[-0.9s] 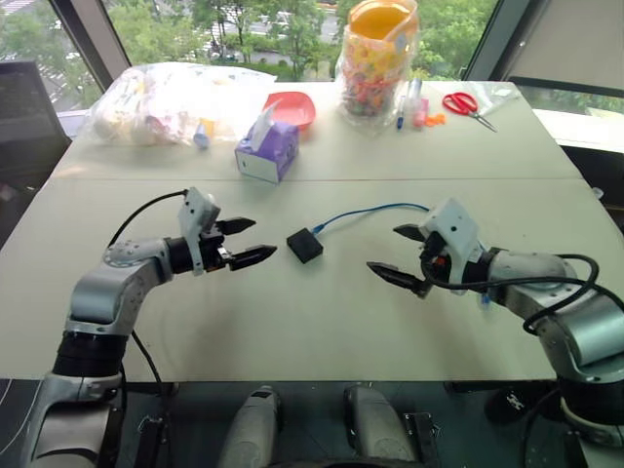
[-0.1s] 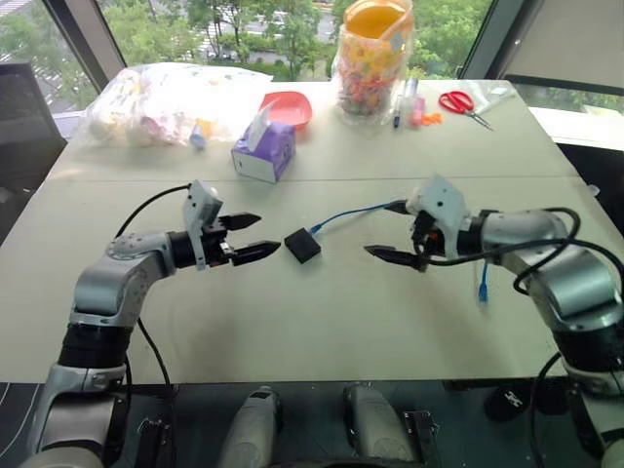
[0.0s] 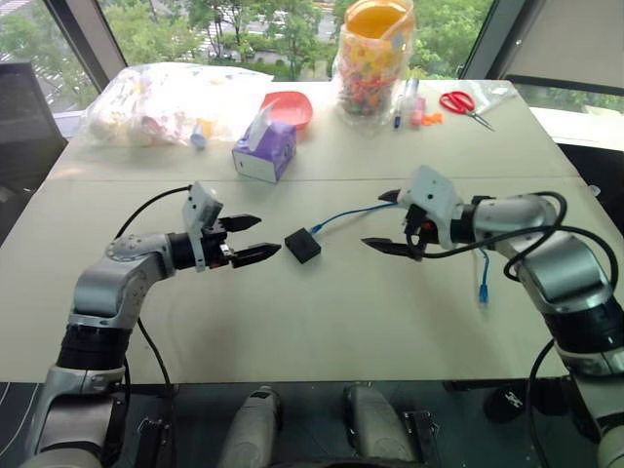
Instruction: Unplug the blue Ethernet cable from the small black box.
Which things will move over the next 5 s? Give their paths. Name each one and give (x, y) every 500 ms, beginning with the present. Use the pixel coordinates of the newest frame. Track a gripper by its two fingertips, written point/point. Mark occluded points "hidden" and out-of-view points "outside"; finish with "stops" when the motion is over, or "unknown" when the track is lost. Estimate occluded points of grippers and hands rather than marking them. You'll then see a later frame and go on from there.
small black box: (304, 246) (299, 246) (291, 246) (281, 243) (305, 214) (298, 207) (289, 217) (281, 230) stops
blue Ethernet cable: (419, 222) (414, 221) (406, 220) hidden hidden (409, 210) (409, 216) (407, 226) stops
left gripper: (262, 219)/(282, 246) (260, 226)/(280, 254) (257, 227)/(278, 256) (255, 225)/(277, 255) (272, 213)/(292, 240) (294, 210)/(305, 227) (294, 221)/(300, 230) (286, 230)/(291, 241) stops
right gripper: (377, 198)/(361, 240) (333, 206)/(328, 238) (307, 217)/(306, 243) (293, 228)/(293, 238) (319, 200)/(319, 206) (314, 190)/(315, 197) (323, 189)/(319, 207) (346, 186)/(332, 221) (332, 195)/(316, 225) (317, 208)/(305, 227) (309, 216)/(302, 230)

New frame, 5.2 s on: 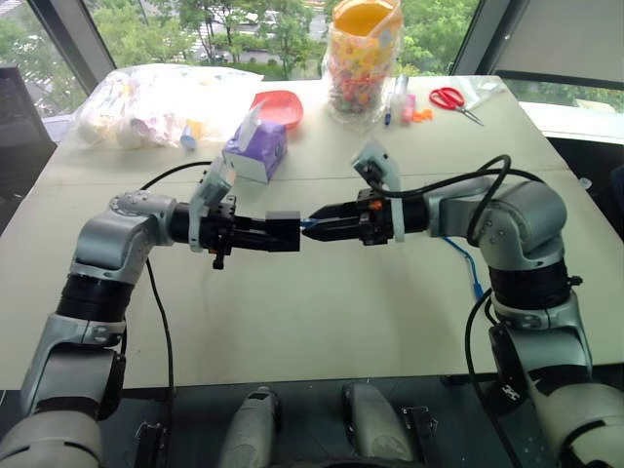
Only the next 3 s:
small black box: (283, 231) (279, 232) (275, 233) (278, 227) (286, 226) (293, 225) (297, 224)
blue Ethernet cable: (408, 227) (419, 230) (433, 234) (439, 224) (442, 221) (445, 218) (447, 216)
left gripper: (289, 231)/(293, 242) (285, 232)/(289, 243) (281, 233)/(284, 245) (283, 226)/(288, 238) (283, 222)/(294, 240) (283, 217)/(300, 242) (274, 218)/(295, 246)
right gripper: (307, 217)/(301, 232) (318, 216)/(315, 222) (334, 211)/(332, 216) (348, 194)/(343, 199) (366, 206)/(349, 213) (384, 219)/(355, 227) (400, 234)/(364, 244)

